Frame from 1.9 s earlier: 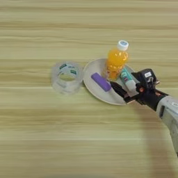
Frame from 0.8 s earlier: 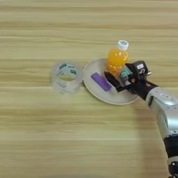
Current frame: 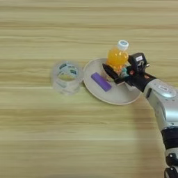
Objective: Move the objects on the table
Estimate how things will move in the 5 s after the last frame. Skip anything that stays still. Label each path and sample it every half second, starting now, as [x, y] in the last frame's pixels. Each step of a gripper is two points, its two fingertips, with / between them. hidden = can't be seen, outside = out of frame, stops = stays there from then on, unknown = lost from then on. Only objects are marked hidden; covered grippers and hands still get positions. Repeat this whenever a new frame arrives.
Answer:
orange juice bottle: [116, 62] [116, 62] [116, 62] [116, 62] [117, 57] [133, 49] [157, 45] [167, 56] [164, 63] stops
teal and white glue stick: [126, 78] [126, 78] [126, 78] [126, 78] [125, 78] [114, 79] [108, 79] stops
black robot gripper: [103, 64]/[124, 55] [102, 61]/[124, 53] [103, 59]/[122, 53] [104, 59]/[121, 53] [105, 54]/[123, 48] [121, 45]/[140, 41] [145, 40]/[165, 38] [156, 50]/[175, 48] [151, 57]/[171, 54] [147, 52]/[172, 49] [147, 51]/[174, 47]

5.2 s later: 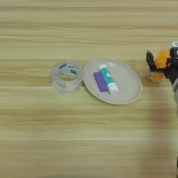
black robot gripper: [148, 51]/[175, 48] [151, 51]/[177, 48] [155, 50]/[177, 48] [159, 38]/[177, 37] [155, 31]/[174, 29] [129, 44]/[152, 36] [109, 57]/[135, 46] [102, 69]/[125, 60] [99, 76]/[120, 67] [99, 75]/[118, 67] [101, 74]/[115, 68]

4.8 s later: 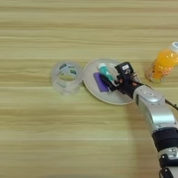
teal and white glue stick: [109, 78] [112, 76] [114, 74] [114, 73] [128, 61] [148, 62] [149, 70] [148, 73] [148, 75] [145, 76] [142, 78]
purple rectangular block: [101, 82] [101, 82] [101, 82] [101, 82] [101, 82] [101, 82] [101, 82] [101, 82] [100, 82] [99, 82] [96, 81]
round beige plate: [113, 81] [113, 81] [113, 81] [113, 81] [113, 81] [113, 81] [113, 81] [113, 81] [112, 81] [111, 81] [108, 80]
clear tape roll: [67, 77] [67, 77] [67, 77] [67, 77] [67, 77] [67, 77] [67, 77] [67, 77] [67, 77] [66, 77] [63, 77]
black robot gripper: [100, 74]/[115, 67] [104, 75]/[115, 70] [106, 74]/[116, 70] [107, 73]/[116, 69] [121, 62]/[132, 58] [140, 62]/[151, 59] [141, 70]/[152, 67] [140, 72]/[151, 70] [140, 74]/[150, 72] [137, 75]/[148, 72] [135, 77]/[145, 73]

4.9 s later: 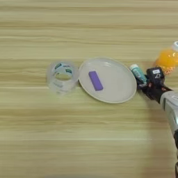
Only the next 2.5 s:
black robot gripper: [135, 78]/[145, 75] [135, 74]/[147, 70] [134, 70]/[149, 65] [133, 68]/[152, 62] [125, 65]/[148, 59] [116, 56]/[141, 53]

